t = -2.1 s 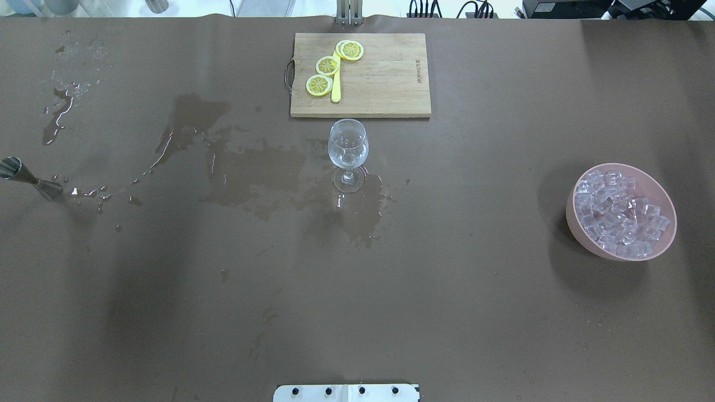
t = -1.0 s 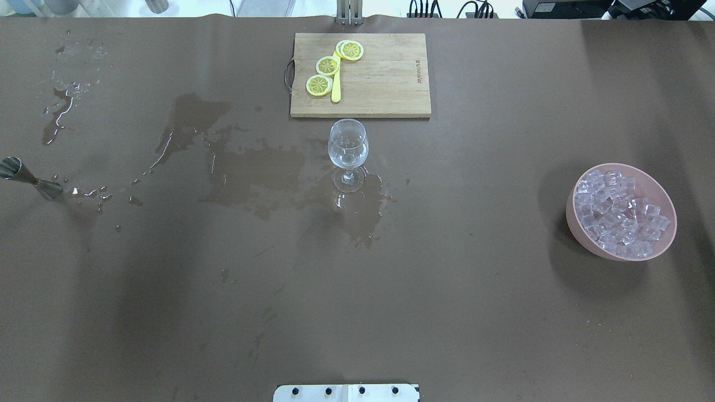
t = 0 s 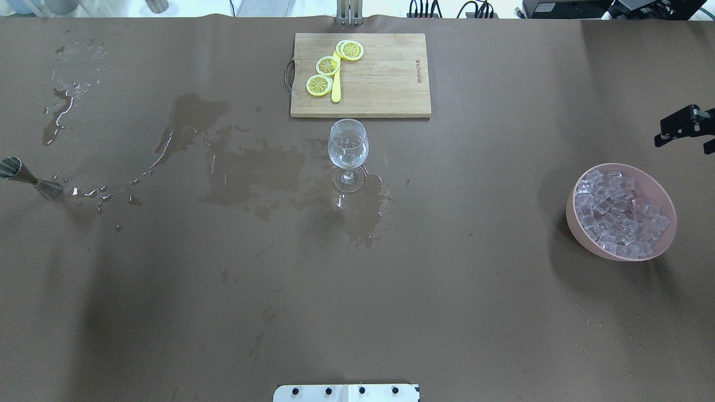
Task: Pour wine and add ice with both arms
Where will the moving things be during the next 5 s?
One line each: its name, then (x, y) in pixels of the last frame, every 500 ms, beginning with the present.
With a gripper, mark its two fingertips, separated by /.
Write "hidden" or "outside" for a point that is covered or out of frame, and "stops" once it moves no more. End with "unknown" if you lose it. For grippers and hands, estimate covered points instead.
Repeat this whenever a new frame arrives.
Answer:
robot's left gripper: outside outside outside outside outside/(23, 174) outside/(29, 170) (9, 165)/(43, 168) (26, 170)/(59, 174) (24, 173)/(56, 177) stops
robot's right gripper: (660, 142)/(706, 149) (634, 155)/(680, 163) (618, 180)/(665, 183) (618, 201)/(664, 203) (619, 210)/(665, 213) (604, 203)/(648, 206) (596, 198)/(641, 201) (617, 212)/(664, 215) (632, 220)/(675, 225) (640, 222)/(662, 225) (637, 222)/(662, 225)

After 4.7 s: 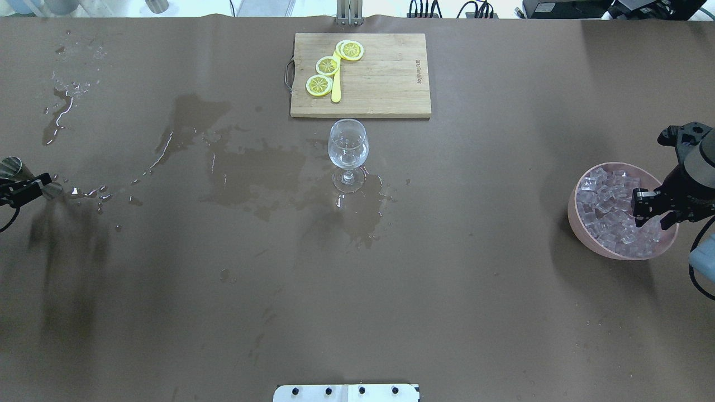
steel jigger: (28, 176) (28, 176) (28, 176) (28, 176) (29, 174) (44, 167) (94, 139) (155, 102) (195, 78) (209, 71) (237, 94)
robot's left gripper: (22, 174)/(51, 177) (29, 172)/(51, 175) (37, 171)/(56, 173) (39, 172)/(53, 173) (43, 171)/(51, 172) (56, 165)/(63, 166) (103, 142)/(111, 143) (168, 103)/(176, 104) (207, 79)/(216, 80) (222, 73)/(231, 75) (245, 88)/(254, 94)
robot's right gripper: (639, 222)/(662, 225) (637, 221)/(661, 223) (636, 219)/(659, 221) (636, 218)/(658, 221) (636, 220)/(658, 222) (633, 218)/(650, 220) (628, 217)/(646, 220) (623, 214)/(642, 216) (613, 204)/(636, 206) (600, 190)/(630, 192) (592, 170)/(622, 172)

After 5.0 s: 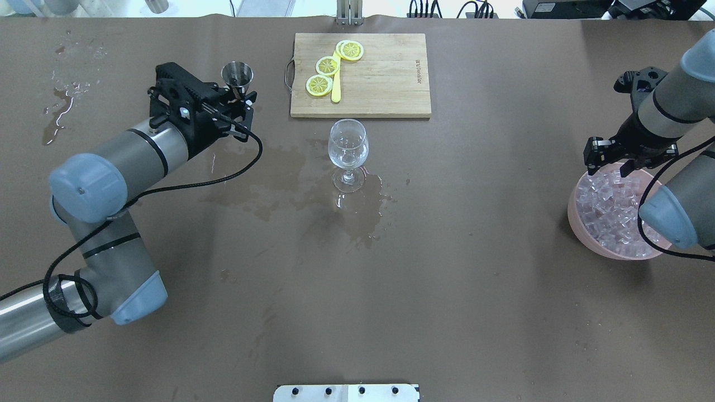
steel jigger: (238, 95) (265, 99) (283, 102) (292, 103) (293, 105) (301, 108) (311, 109) (309, 99) (307, 91) stops
robot's left gripper: (247, 89)/(256, 95) (267, 90)/(276, 99) (282, 85)/(291, 94) (291, 92)/(299, 102) (288, 94)/(295, 104) (301, 98)/(307, 108) (311, 99)/(317, 109) (310, 87)/(316, 97) (301, 80)/(307, 91) stops
robot's right gripper: (591, 170)/(622, 172) (593, 163)/(622, 164) (591, 161)/(621, 162) (592, 163)/(621, 164) (590, 167)/(619, 168) (589, 171)/(618, 171) (591, 170)/(620, 171) (605, 184)/(634, 186) (596, 190)/(625, 190) (585, 187)/(613, 187) (584, 185)/(612, 185)

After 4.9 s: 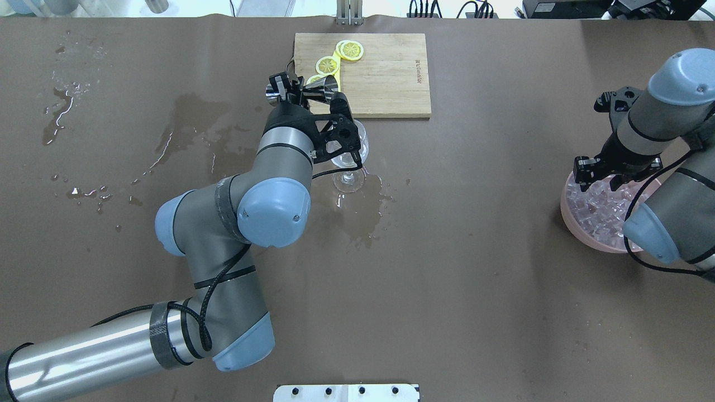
steel jigger: (306, 89) (308, 95) (309, 101) (307, 106) (311, 119) (314, 123) (315, 121) (315, 119) (319, 116) (326, 113) (328, 111)
robot's left gripper: (300, 80)/(304, 90) (304, 81)/(307, 92) (305, 87)/(307, 97) (302, 91)/(304, 101) (308, 105)/(309, 115) (310, 107)/(311, 116) (312, 105)/(311, 114) (313, 102)/(312, 112) (316, 99)/(316, 109) (322, 97)/(324, 107) (326, 100)/(331, 110)
robot's right gripper: (584, 185)/(612, 185) (580, 180)/(609, 180) (578, 178)/(607, 178) (579, 179)/(609, 178) (588, 185)/(619, 185) (582, 188)/(612, 187) (586, 196)/(616, 195) (588, 203)/(619, 203) (585, 210)/(617, 210) (584, 214)/(617, 214) (592, 217)/(610, 217)

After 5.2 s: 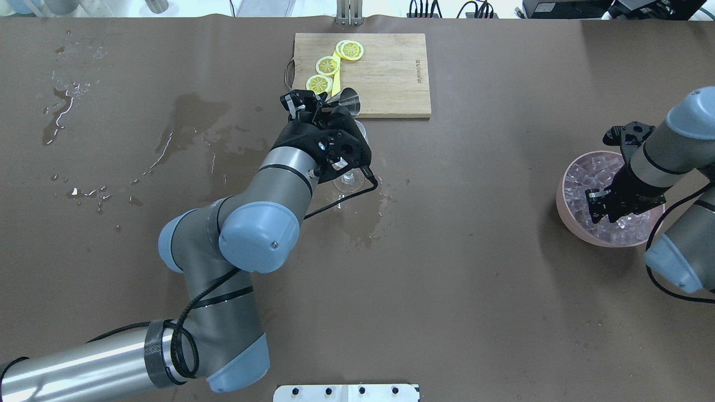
steel jigger: (327, 107) (296, 80) (255, 68) (213, 59) (171, 49) (126, 64) (80, 86) (45, 112) (24, 117) (12, 119) (13, 124)
clear ice cube: (612, 209) (612, 209) (612, 209) (612, 209) (612, 209) (617, 200) (623, 189) (626, 183) (626, 167) (610, 142) (588, 119)
robot's left gripper: (323, 95)/(329, 105) (294, 71)/(301, 81) (249, 40)/(258, 48) (214, 37)/(224, 43) (182, 46)/(193, 50) (128, 66)/(138, 68) (93, 89)/(102, 91) (58, 116)/(67, 118) (34, 117)/(44, 118) (20, 118)/(30, 120) (23, 124)/(33, 126)
robot's right gripper: (594, 217)/(610, 217) (589, 216)/(615, 216) (592, 216)/(611, 217) (594, 215)/(606, 215) (602, 205)/(613, 205) (610, 191)/(622, 192) (616, 180)/(628, 181) (619, 175)/(631, 176) (619, 158)/(631, 159) (605, 132)/(618, 133) (578, 105)/(590, 108)

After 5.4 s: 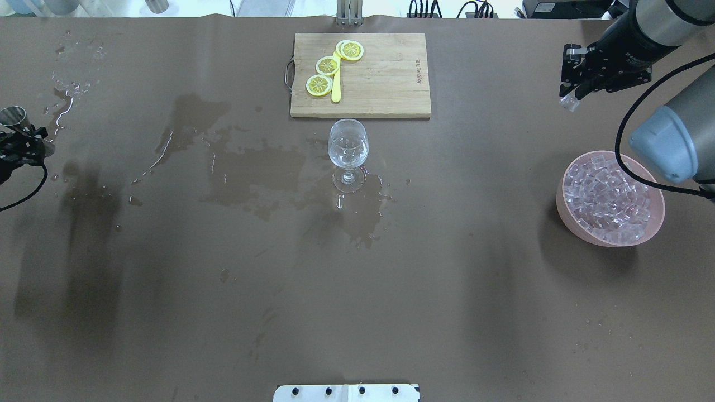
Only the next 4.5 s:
steel jigger: (25, 130) (32, 134) (39, 138) (56, 146) (63, 148) (68, 148) (69, 148) (69, 149) (75, 151) (75, 151)
clear ice cube: (570, 103) (555, 96) (512, 90) (458, 95) (423, 108) (394, 111) (374, 109) (357, 113) (353, 124) (351, 131)
robot's left gripper: (37, 129)/(47, 131) (46, 132)/(55, 134) (50, 134)/(60, 137) (69, 142)/(78, 144) (76, 145)/(84, 147) (81, 145)/(90, 148) (82, 145)/(90, 148) (82, 144)/(91, 148) (80, 142)/(93, 147) (75, 143)/(91, 149)
robot's right gripper: (563, 91)/(575, 94) (556, 86)/(569, 89) (506, 77)/(519, 79) (452, 82)/(465, 84) (415, 97)/(428, 99) (390, 97)/(403, 98) (374, 96)/(387, 97) (356, 100)/(369, 101) (351, 110)/(364, 110) (351, 113)/(363, 113)

